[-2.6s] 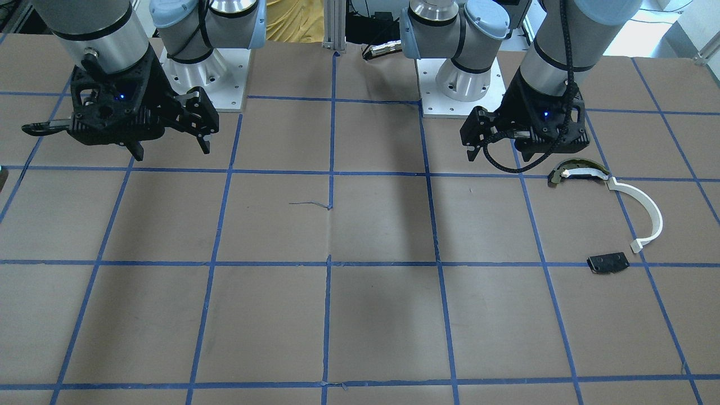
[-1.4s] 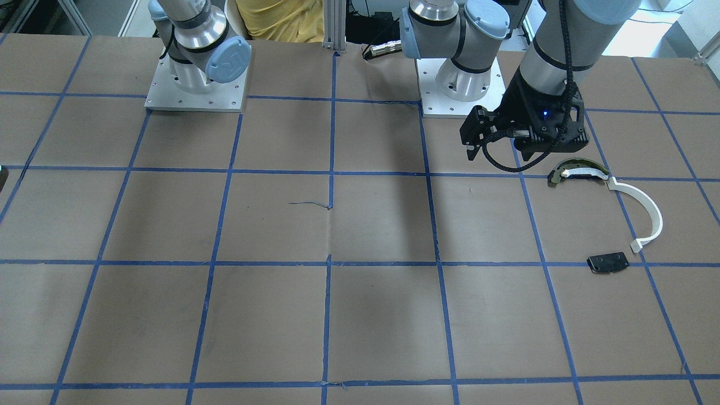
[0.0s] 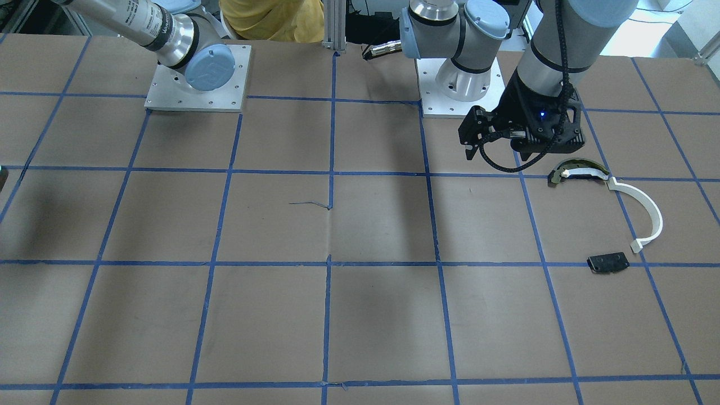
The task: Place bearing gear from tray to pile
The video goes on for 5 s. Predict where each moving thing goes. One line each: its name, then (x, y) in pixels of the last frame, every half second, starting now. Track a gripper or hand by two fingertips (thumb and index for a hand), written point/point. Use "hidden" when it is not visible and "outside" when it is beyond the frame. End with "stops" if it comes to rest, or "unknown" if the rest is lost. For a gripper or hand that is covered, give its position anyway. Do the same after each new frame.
human hand: outside outside outside (381, 38)/(388, 41) (385, 33)/(394, 36) (372, 32)/(381, 35) (367, 32)/(375, 35) (367, 32)/(375, 35) (368, 32)/(376, 35) (370, 35)/(378, 38) (368, 39)/(377, 42)
robot's left gripper: (518, 158)/(469, 157) (518, 158)/(469, 157) (518, 158)/(469, 157) (518, 158)/(469, 157) (518, 158)/(469, 157) (518, 159)/(469, 158) (519, 160)/(470, 159) (519, 161)/(470, 160) (519, 169)/(470, 168) (464, 178)/(419, 180) (410, 205)/(369, 211)
robot's right gripper: outside outside outside outside (12, 245)/(4, 247) (191, 246)/(184, 249) (334, 221)/(329, 223) (357, 221)/(349, 224) (297, 223)/(255, 236) (129, 200)/(76, 217) (3, 177)/outside

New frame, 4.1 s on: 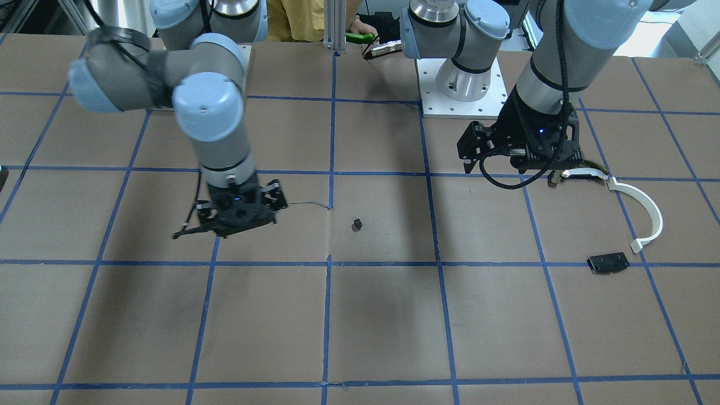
human hand: (368, 32)/(376, 35) (370, 36)/(379, 39) (366, 39)/(374, 42) (357, 40)/(363, 44) outside outside outside outside outside outside outside
robot's left gripper: (515, 170)/(467, 170) (454, 181)/(410, 184) (404, 209)/(363, 216) (382, 217)/(344, 223) (376, 221)/(343, 227) (368, 223)/(350, 226) (371, 228)/(365, 229) (470, 230)/(463, 231) (585, 210)/(579, 211) (620, 193)/(614, 194) (624, 203)/(619, 205)
robot's right gripper: (274, 221)/(230, 234) (106, 196)/(51, 213) outside outside outside outside outside outside outside outside outside

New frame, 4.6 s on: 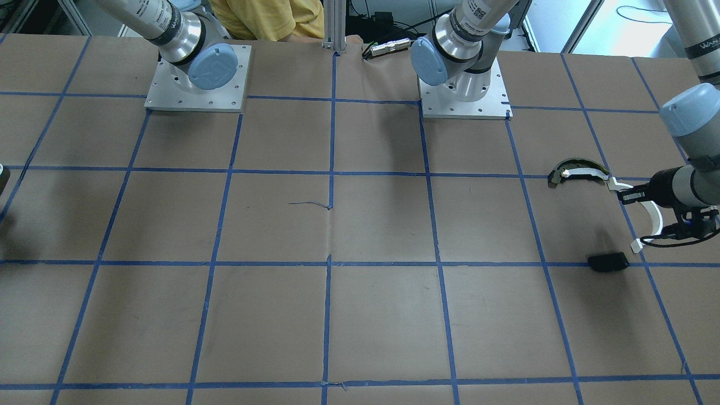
robot's left gripper: (623, 194)/(618, 195) (622, 205)/(617, 207) (626, 207)/(605, 212) (631, 213)/(594, 219) (629, 236)/(588, 241) (572, 253)/(530, 257) (464, 258)/(419, 257) (385, 239)/(345, 236) (368, 230)/(330, 229) (361, 229)/(328, 227) (350, 232)/(340, 231)
robot's right gripper: outside outside (114, 263)/(98, 267) (296, 237)/(282, 237) (345, 222)/(333, 222) (327, 237)/(294, 237) (211, 220)/(159, 224) (136, 154)/(73, 157) (182, 126)/(121, 126) (193, 160)/(133, 161) (193, 170)/(132, 171)

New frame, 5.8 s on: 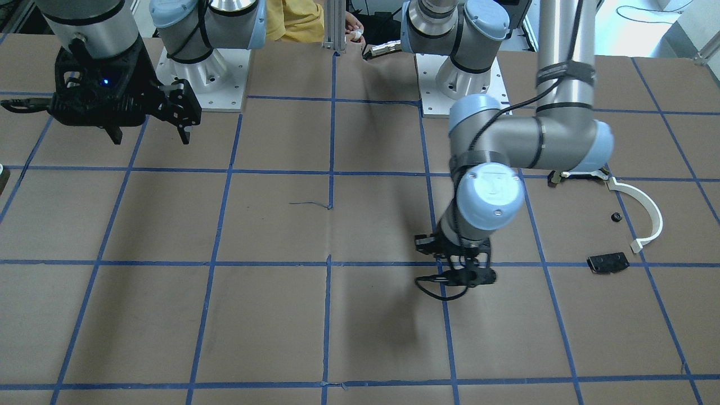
robot's left gripper: (449, 251)/(438, 252) (583, 239)/(572, 239) (616, 223)/(607, 223) (617, 221)/(608, 222) (618, 218)/(609, 218) (625, 215)/(603, 218) (639, 213)/(605, 216) (627, 217)/(583, 219) (566, 177)/(514, 177) (527, 154)/(476, 152) (524, 139)/(473, 138)
robot's right gripper: (185, 140)/(123, 139) (188, 123)/(128, 122) (191, 111)/(128, 113) (192, 102)/(130, 104) (184, 110)/(122, 111) (177, 127)/(112, 128) (178, 134)/(112, 136) stops

